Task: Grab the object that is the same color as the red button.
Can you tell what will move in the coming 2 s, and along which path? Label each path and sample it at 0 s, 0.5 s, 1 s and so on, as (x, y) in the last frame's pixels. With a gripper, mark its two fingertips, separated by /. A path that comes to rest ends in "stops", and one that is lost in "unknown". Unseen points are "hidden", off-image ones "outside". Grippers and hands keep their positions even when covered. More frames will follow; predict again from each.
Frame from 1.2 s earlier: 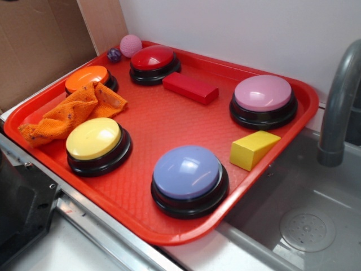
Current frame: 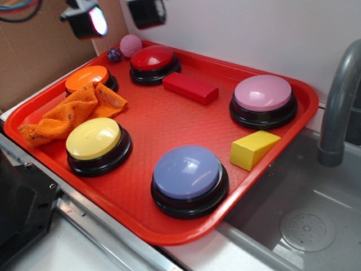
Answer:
robot's right gripper: (101, 40)/(147, 30) (148, 77)/(190, 63) (167, 98)/(202, 82) (179, 100)/(211, 83) (181, 99)/(208, 89)

